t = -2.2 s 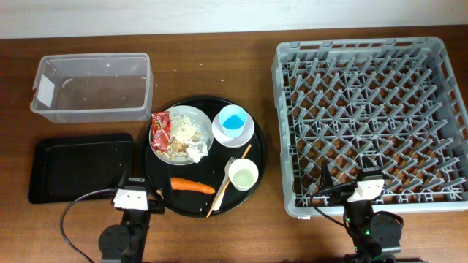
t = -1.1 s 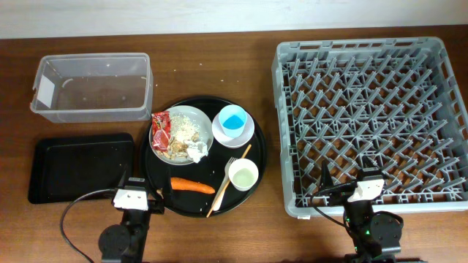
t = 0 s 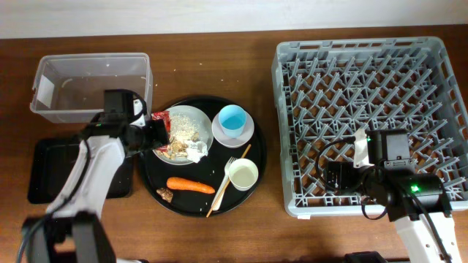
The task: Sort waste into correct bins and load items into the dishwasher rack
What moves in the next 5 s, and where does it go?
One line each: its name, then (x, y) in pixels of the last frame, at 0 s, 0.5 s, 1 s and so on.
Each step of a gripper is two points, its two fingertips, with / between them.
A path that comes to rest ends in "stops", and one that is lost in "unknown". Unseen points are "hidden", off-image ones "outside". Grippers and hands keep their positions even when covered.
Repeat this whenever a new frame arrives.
red wrapper: (161, 131) (164, 129) (136, 89) (137, 92) hidden (138, 94) (138, 94) (138, 94) (138, 94) (138, 94) hidden
crumpled white napkin: (197, 151) (197, 151) (197, 151) (197, 151) (177, 118) hidden (127, 88) (127, 88) (127, 88) (127, 88) hidden
blue cup: (233, 121) (233, 121) (233, 121) (233, 121) (233, 121) (233, 121) (231, 122) (250, 125) (273, 129) (336, 137) (424, 156)
robot's left gripper: (141, 145)/(167, 136) (156, 141)/(156, 141) (115, 91)/(125, 86) (176, 159)/(194, 157) (181, 132)/(181, 132) (115, 86)/(131, 78) (217, 121)/(227, 121) (237, 109)/(237, 109) (267, 125)/(267, 125) (216, 129)/(229, 127) (154, 136)/(171, 133)
robot's right gripper: (325, 174)/(363, 175) (326, 174)/(364, 174) (326, 173)/(364, 174) (326, 173)/(364, 173) (326, 173)/(364, 174) (326, 173)/(364, 174) (326, 173)/(364, 174) (291, 151)/(306, 138) (284, 151)/(285, 134) (298, 150)/(311, 148) (435, 162)/(450, 179)

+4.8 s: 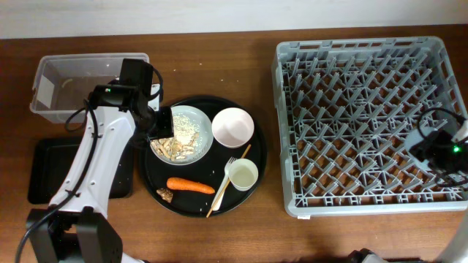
blue cup: (422, 148) (427, 167) (428, 166) (429, 165) hidden hidden hidden (429, 165) stops
white cup: (243, 175) (243, 175) (243, 172) (248, 153) (271, 116) (323, 114) (383, 122) (420, 127) stops
pink bowl: (233, 128) (233, 128) (233, 128) (233, 128) (233, 128) (233, 128) (233, 128) (233, 128) (232, 128) (274, 116) (381, 87)
robot's left gripper: (154, 135)/(171, 132) (154, 136)/(171, 133) (219, 159)/(239, 163) (218, 111)/(218, 111) (257, 104)/(257, 104) (206, 130)/(217, 131) (166, 126)/(179, 126) (165, 125)/(182, 125) (134, 128)/(151, 125) stops
robot's right gripper: (413, 151)/(432, 165) (424, 156)/(447, 184) (326, 148)/(358, 151) (328, 132)/(358, 137) (288, 116)/(287, 99) (291, 125)/(301, 122) (433, 115)/(450, 128) (393, 99)/(425, 120) (243, 123)/(258, 119) (254, 127)/(254, 127) (453, 59)/(453, 59)

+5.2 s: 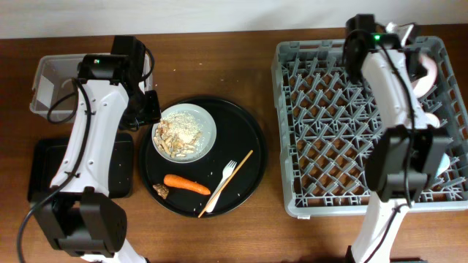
pink bowl: (423, 75) (390, 80) (386, 79) (363, 103) stops
grey plate: (184, 133) (184, 133) (184, 133) (184, 133) (184, 133) (158, 141) (132, 149) (105, 156) (103, 148) (101, 139) (108, 133)
rice and food scraps: (178, 135) (178, 135) (178, 135) (178, 135) (178, 135) (153, 143) (127, 151) (102, 159) (102, 162) (101, 166) (100, 168)
brown food lump: (161, 191) (161, 191) (161, 191) (161, 191) (161, 191) (163, 195) (165, 198) (167, 202) stops
robot's left gripper: (136, 126)/(153, 123) (136, 126)/(153, 122) (136, 127)/(154, 124) (136, 130)/(153, 126) (204, 138)/(219, 139) (208, 142)/(208, 142) (193, 146)/(193, 146) (139, 140)/(139, 140) (117, 127)/(117, 127) (95, 122)/(95, 122) (95, 120)/(95, 120)
robot's right gripper: (427, 72)/(428, 72) (360, 88)/(393, 88) (387, 81)/(417, 92) (367, 101)/(406, 111) (342, 130)/(383, 136) stops

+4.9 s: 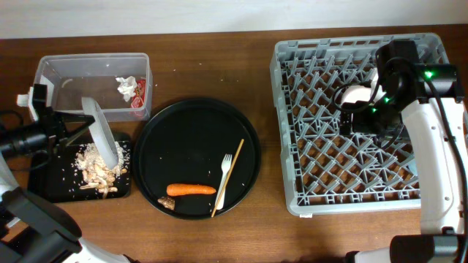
grey plate: (99, 132) (141, 137) (186, 143) (215, 147) (235, 123) (299, 72) (341, 76) (329, 85) (316, 83) stops
robot's left gripper: (95, 119)/(95, 119) (231, 138)/(231, 138) (198, 139)/(210, 141) (91, 136)/(113, 126) (91, 135)/(113, 126) (91, 135)/(114, 125) (91, 135)/(114, 125) (91, 135)/(114, 125) (91, 135)/(114, 125) (109, 143)/(135, 133) (111, 145)/(137, 135)
robot's right gripper: (344, 131)/(386, 137) (344, 133)/(386, 138) (337, 133)/(377, 138) (231, 150)/(260, 148) (243, 157)/(243, 157) (368, 65)/(368, 65) (335, 88)/(338, 88) (387, 90)/(392, 91) (322, 95)/(328, 95) (314, 119)/(339, 120) (221, 181)/(239, 179)

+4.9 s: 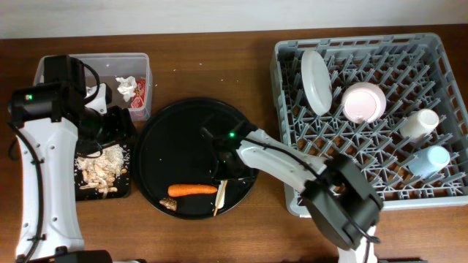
wooden chopstick: (228, 176) (257, 154) (292, 152) (299, 151) stops
white plastic fork: (223, 180) (225, 180) (226, 180) (226, 180) (226, 174) (229, 169) (230, 173) (277, 152) (294, 156) stops
carrot: (192, 190) (194, 191) (195, 191) (195, 191) (197, 189) (202, 188) (200, 190) stops
brown food lump: (168, 204) (171, 205) (171, 205) (171, 205) (176, 207) (184, 208) (180, 207) (178, 208) stops
robot's left gripper: (111, 145)/(137, 135) (111, 144)/(137, 134) (111, 145)/(137, 135) (111, 145)/(137, 135) (111, 145)/(137, 135) (111, 145)/(137, 135) (111, 145)/(137, 135) (111, 145)/(137, 135) (123, 147)/(148, 138) (197, 208)/(222, 181) (193, 195)/(200, 186)
robot's right gripper: (219, 181)/(241, 178) (248, 165)/(248, 165) (298, 147)/(302, 147) (223, 150)/(246, 147) (217, 161)/(236, 161) (219, 147)/(233, 145) (225, 153)/(232, 152) (298, 123)/(306, 122) (315, 118)/(351, 118) (355, 135)/(392, 147) (354, 136)/(391, 147)

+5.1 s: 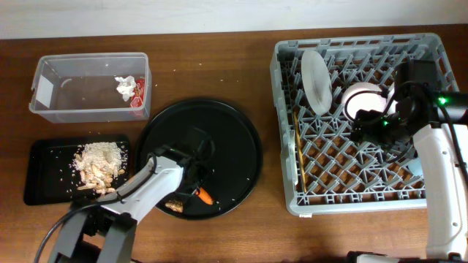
carrot: (197, 189) (103, 181) (76, 187) (74, 197) (74, 197) (76, 196) (78, 196) (76, 196) stops
robot's left gripper: (192, 191)/(197, 186) (71, 178)/(74, 171) (77, 196)/(86, 178) (175, 207)/(205, 189) (175, 208)/(193, 196) (122, 170)/(126, 165) (75, 200)/(84, 180) (144, 175)/(175, 172) (122, 186)/(164, 182) stops
robot's right gripper: (354, 136)/(391, 147) (354, 136)/(391, 147) (354, 136)/(391, 147) (354, 136)/(391, 147) (354, 136)/(391, 148) (354, 136)/(391, 148) (354, 137)/(391, 148) (332, 142)/(368, 146) (358, 159)/(401, 167) (342, 161)/(383, 161) (328, 160)/(367, 157)

